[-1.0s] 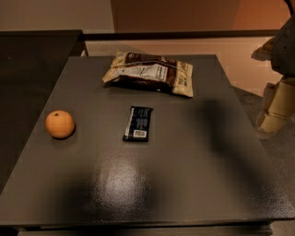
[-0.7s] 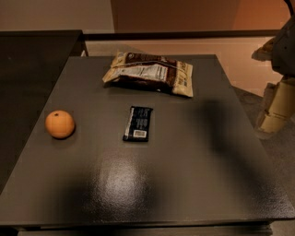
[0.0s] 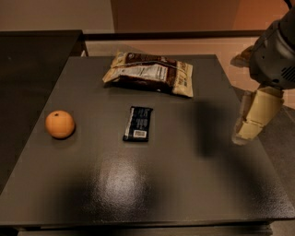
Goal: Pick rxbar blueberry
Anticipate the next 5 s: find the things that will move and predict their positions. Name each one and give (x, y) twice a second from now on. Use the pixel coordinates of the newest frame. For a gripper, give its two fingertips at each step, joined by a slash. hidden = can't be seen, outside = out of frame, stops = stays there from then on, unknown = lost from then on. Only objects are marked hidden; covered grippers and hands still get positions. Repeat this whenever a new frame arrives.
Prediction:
robot gripper: (237, 142)/(231, 62) (202, 145)/(201, 68) (177, 146)/(180, 73) (158, 146)/(162, 79) (139, 146)/(145, 84) (137, 150)/(142, 91) (138, 152)/(142, 94) (136, 146)/(139, 101) (135, 141)/(136, 107) (134, 134)/(136, 117) (135, 126)/(136, 114)

